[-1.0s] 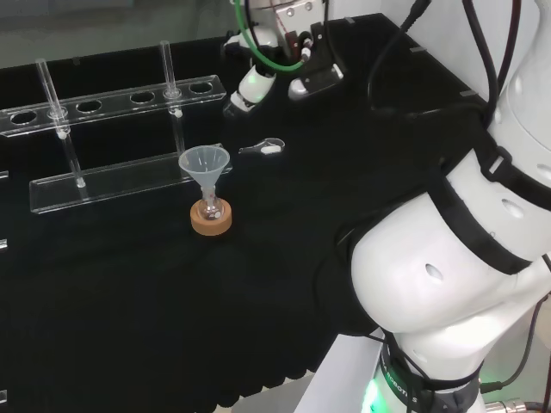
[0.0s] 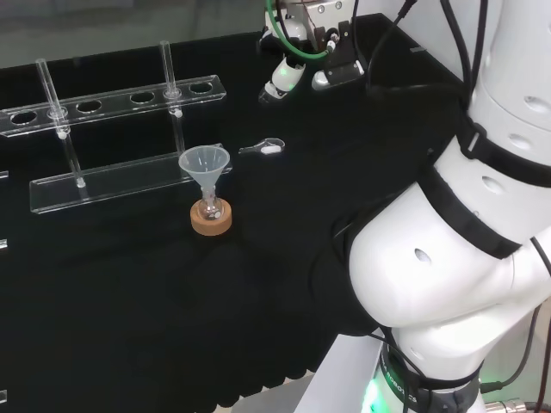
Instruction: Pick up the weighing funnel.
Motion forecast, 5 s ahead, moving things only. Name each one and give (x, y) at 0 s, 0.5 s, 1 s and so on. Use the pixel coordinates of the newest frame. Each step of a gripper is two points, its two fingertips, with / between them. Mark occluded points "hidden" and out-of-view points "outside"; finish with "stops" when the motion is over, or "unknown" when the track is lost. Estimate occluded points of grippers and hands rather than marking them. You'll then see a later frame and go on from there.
robot gripper: (263, 100)/(260, 50) (272, 96)/(270, 51) (270, 117)/(269, 75) (265, 135)/(264, 96) (262, 148)/(259, 109) (263, 153)/(259, 116) (266, 155)/(263, 119) (263, 161)/(259, 125) (261, 162)/(258, 127) (264, 161)/(261, 126) (268, 160)/(265, 126)

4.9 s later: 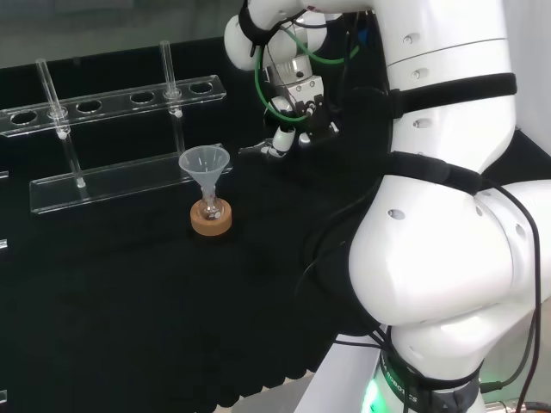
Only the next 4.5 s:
clear glass weighing funnel: (263, 147) (263, 147) (263, 147) (263, 147) (263, 147) (263, 147) (263, 146) (267, 139) (272, 131) (275, 126)
robot gripper: (270, 159)/(267, 125) (262, 164)/(259, 129) (267, 163)/(264, 129) (273, 161)/(272, 128) (274, 158)/(274, 127) (268, 159)/(269, 132) (267, 160)/(268, 137) (271, 153)/(272, 130) (277, 143)/(278, 122) (281, 138)/(282, 116)

